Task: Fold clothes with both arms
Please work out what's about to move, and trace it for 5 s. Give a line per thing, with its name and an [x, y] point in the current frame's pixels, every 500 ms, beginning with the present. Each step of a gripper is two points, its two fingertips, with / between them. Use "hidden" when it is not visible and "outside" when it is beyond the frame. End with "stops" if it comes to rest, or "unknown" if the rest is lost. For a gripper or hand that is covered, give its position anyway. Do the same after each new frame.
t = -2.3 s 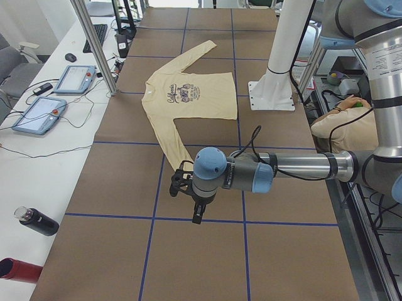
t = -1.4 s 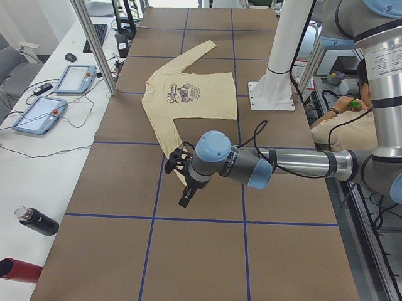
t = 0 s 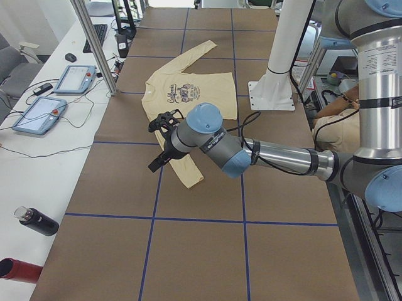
robot's right gripper: [196, 10]/[194, 6] [203, 28]/[204, 24] [208, 40]/[209, 35] [211, 46]/[211, 42] [213, 47]/[214, 43] [214, 47]/[214, 44] [214, 47]/[214, 45] [214, 47]/[214, 45] [214, 46]/[214, 46] [211, 43]/[211, 43] [200, 36]/[200, 36]

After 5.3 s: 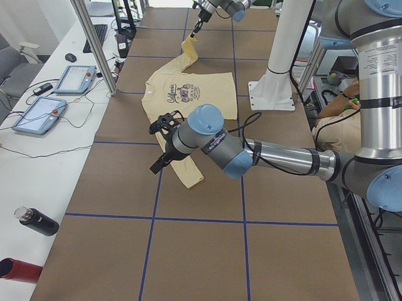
robot's left gripper: [154, 170]/[171, 156] [155, 171]/[171, 156] [155, 172]/[172, 157] [155, 173]/[172, 158] [156, 174]/[172, 159] [158, 174]/[173, 158] [164, 167]/[180, 153] [175, 168]/[187, 153] [178, 178]/[187, 163] [182, 185]/[189, 172] [186, 187]/[190, 177]
robot's right gripper: [191, 38]/[191, 38] [176, 44]/[176, 44] [165, 57]/[165, 57] [168, 84]/[168, 84] [169, 97]/[172, 92] [167, 92]/[173, 82] [173, 66]/[176, 57] [188, 37]/[187, 30] [196, 22]/[193, 15] [201, 17]/[198, 11] [201, 16]/[198, 11]

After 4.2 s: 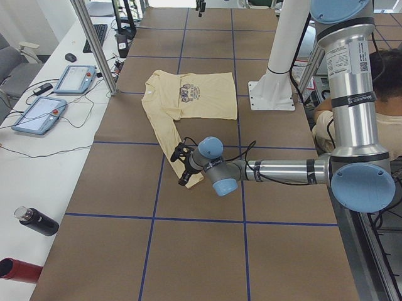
yellow long-sleeved printed shirt: [183, 108] [183, 108] [183, 108] [183, 108] [183, 108] [183, 108] [183, 107] [184, 104] [185, 101] [186, 98] [187, 97]
robot's left gripper: [180, 181]/[188, 167] [184, 186]/[190, 173] [186, 188]/[190, 178] [186, 188]/[189, 181] [186, 188]/[190, 181] [188, 187]/[190, 183] [190, 178]/[190, 177] [185, 147]/[185, 147] [176, 102]/[176, 102] [165, 73]/[165, 72] [169, 62]/[169, 62]

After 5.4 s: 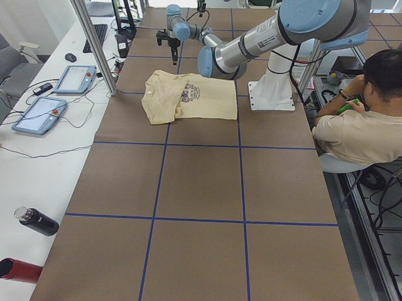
robot's left gripper: [175, 65]/[174, 61] [174, 66]/[176, 57] [180, 82]/[184, 72] [195, 102]/[201, 91] [219, 117]/[222, 105] [234, 119]/[235, 110] [235, 118]/[235, 113] stops
robot's right gripper: [200, 18]/[198, 12] [199, 19]/[197, 13] [202, 33]/[201, 28] [217, 52]/[216, 47] [224, 61]/[224, 54] stops

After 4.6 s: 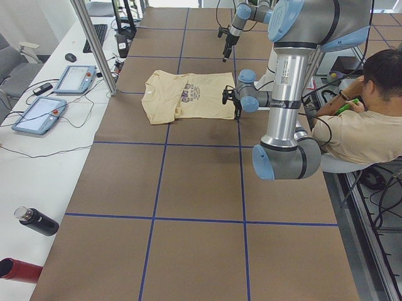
robot's left gripper: [235, 119]/[236, 115] [235, 120]/[236, 115] [235, 120]/[235, 116] [235, 115]/[235, 115] [236, 113]/[236, 113] [236, 112]/[236, 112] stops
robot's right gripper: [224, 62]/[224, 56] [224, 62]/[224, 56] [224, 62]/[224, 56] [223, 64]/[223, 57] [224, 73]/[224, 67] [226, 74]/[226, 71] [227, 75]/[227, 72] [228, 75]/[228, 73] [228, 75]/[228, 73] [229, 74]/[229, 74] [229, 70]/[229, 70]

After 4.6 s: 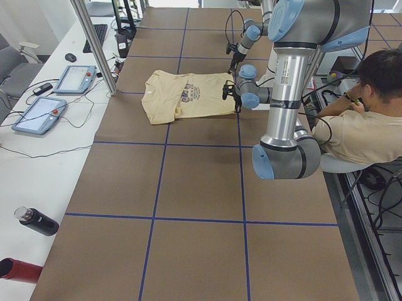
yellow long-sleeved printed shirt: [187, 96] [195, 95] [204, 94] [212, 93] [207, 95] [202, 98] [200, 98] stops
robot's left gripper: [236, 112]/[236, 112] [237, 107]/[237, 106] [250, 85]/[250, 84] [258, 79]/[258, 79] [236, 91]/[236, 91] [218, 92]/[218, 91] [203, 93]/[203, 92] [190, 105]/[190, 105] [184, 113]/[184, 113] [180, 113]/[180, 113] [179, 113]/[182, 104]
robot's right gripper: [229, 74]/[229, 74] [230, 67]/[230, 67] [242, 53]/[242, 53] [246, 50]/[246, 49] [224, 58]/[224, 58] [209, 54]/[209, 54] [200, 56]/[200, 56] [193, 62]/[193, 62] [187, 66]/[187, 66] [183, 67]/[183, 66] [181, 67]/[184, 61]

